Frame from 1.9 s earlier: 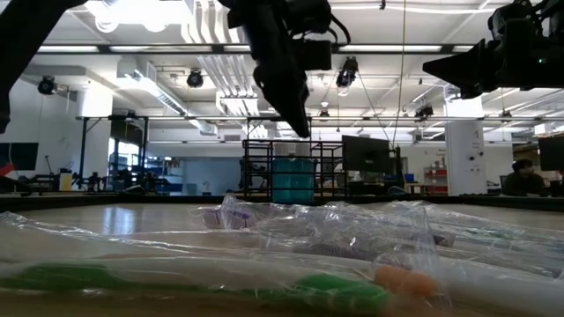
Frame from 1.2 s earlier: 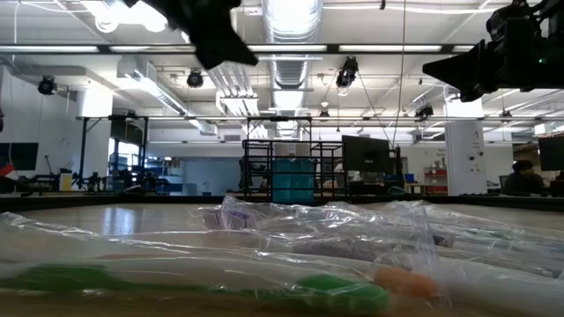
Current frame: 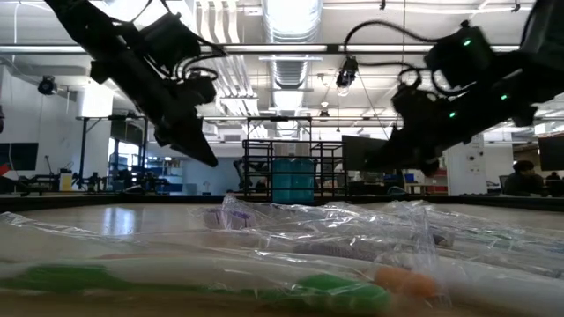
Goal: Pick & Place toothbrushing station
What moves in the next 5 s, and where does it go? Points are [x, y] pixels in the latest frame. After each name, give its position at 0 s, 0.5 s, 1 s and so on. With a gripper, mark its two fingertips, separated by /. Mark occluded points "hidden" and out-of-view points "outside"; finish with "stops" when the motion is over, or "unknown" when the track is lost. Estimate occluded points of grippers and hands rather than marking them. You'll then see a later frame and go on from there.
black wire caddy: [293, 168] [293, 168] [292, 168] [290, 168] [290, 168] [290, 168] [288, 168] [284, 168] [281, 168] stops
blue mouthwash bottle: [282, 174] [282, 174] [280, 174] [279, 174] [279, 174] [279, 174] [277, 174] [272, 174] [268, 174] stops
blue mouthwash bottle: [302, 174] [302, 174] [301, 174] [300, 174] [300, 174] [300, 174] [298, 174] [295, 174] [291, 174] stops
robot's left gripper: [215, 154]/[215, 154] [204, 164]/[204, 164] [223, 195]/[223, 195] [232, 198]/[232, 198] [234, 196]/[234, 196] [227, 192]/[227, 192] stops
robot's right gripper: [363, 170]/[363, 170] [344, 190]/[344, 190] [344, 200]/[344, 200] [345, 200]/[345, 200] [345, 200]/[345, 200] [352, 208]/[352, 208] [355, 208]/[355, 208] [336, 215]/[336, 215] stops

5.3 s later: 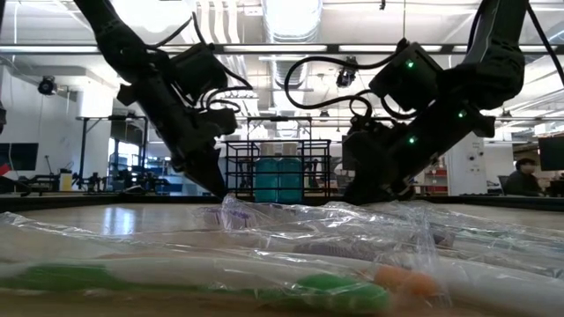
robot's left gripper: [228, 189]/[228, 189] [213, 178]/[213, 178] [176, 86]/[176, 86] [142, 73]/[142, 73] [139, 93]/[139, 93] [138, 96]/[137, 96] [137, 97]/[137, 96] [142, 98]/[142, 98] [137, 97]/[136, 97] stops
robot's right gripper: [340, 217]/[340, 217] [358, 211]/[358, 211] [360, 142]/[360, 142] [379, 78]/[379, 78] [389, 66]/[389, 66] [401, 67]/[401, 67] [430, 51]/[430, 51] [420, 49]/[420, 49] [408, 84]/[408, 84] [418, 145]/[433, 153] [420, 184]/[448, 191]

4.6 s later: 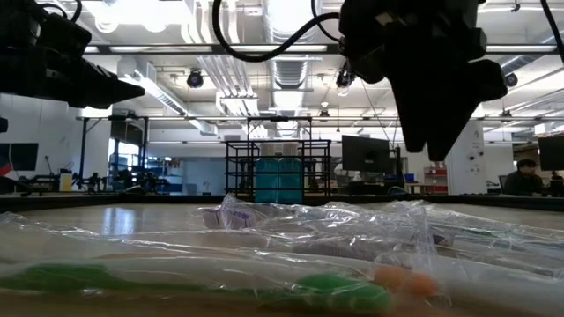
plastic-wrapped blue and white toothbrush: [480, 222] [480, 222] [480, 222] [481, 222] [480, 208] [467, 145] [453, 82] [448, 50] [441, 42] [381, 18] [319, 50]
robot's right gripper: [414, 149]/[435, 159] [404, 188]/[433, 198] [448, 233]/[475, 236] [470, 247]/[480, 247] [446, 234]/[446, 234] [341, 23]/[341, 23] outside [441, 26]/[441, 27] [443, 11]/[443, 11] outside [306, 31]/[306, 32]

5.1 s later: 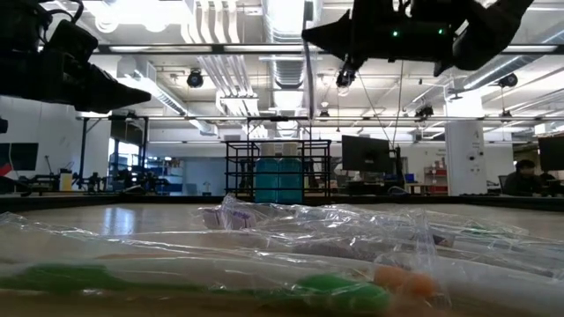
plastic-wrapped blue and white toothbrush: [308, 58] [316, 90] [308, 125] [307, 143] stops
robot's right gripper: [304, 36]/[304, 36] [310, 67]/[311, 67] [301, 102]/[301, 102] [301, 119]/[301, 119] [297, 128]/[297, 128] [297, 131]/[297, 131] [296, 128]/[300, 131] [313, 85]/[317, 90] [396, 51]/[396, 51] [411, 53]/[411, 53] [429, 61]/[429, 61]

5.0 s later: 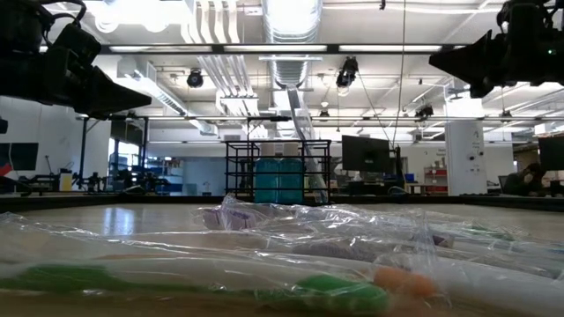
plastic-wrapped blue and white toothbrush: [445, 240] [445, 240] [445, 240] [445, 240] [445, 240] [445, 240] [445, 240] [445, 240] [433, 212] [422, 185] [397, 123]
robot's right gripper: [429, 61]/[429, 61] [435, 81]/[435, 81] [436, 84]/[436, 84] [426, 75]/[426, 75] [392, 62]/[392, 62] [369, 113]/[371, 114] [368, 172]/[380, 169] [364, 193]/[375, 187] [360, 218]/[372, 211] [360, 224]/[363, 222] [320, 98]/[321, 99]

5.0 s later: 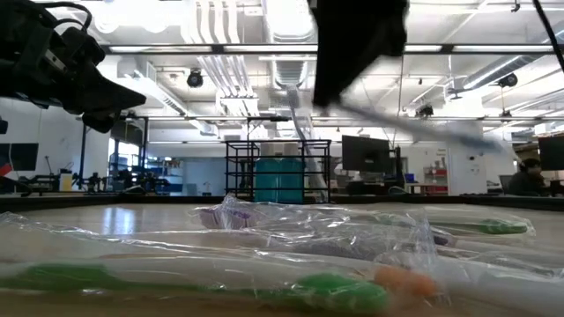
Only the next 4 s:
plastic-wrapped blue and white toothbrush: [397, 123] [397, 17] [358, 40] [352, 32] [310, 40] [273, 45] [260, 40] stops
robot's left gripper: [137, 106]/[137, 106] [136, 105]/[136, 105] [140, 91]/[140, 91] [150, 77]/[150, 77] [161, 86]/[158, 79] [201, 63]/[199, 50] [240, 49]/[235, 34] [263, 34]/[255, 16] [264, 25]/[259, 16]
robot's right gripper: [320, 98]/[321, 99] outside outside outside outside outside [262, 6]/[262, 7] stops

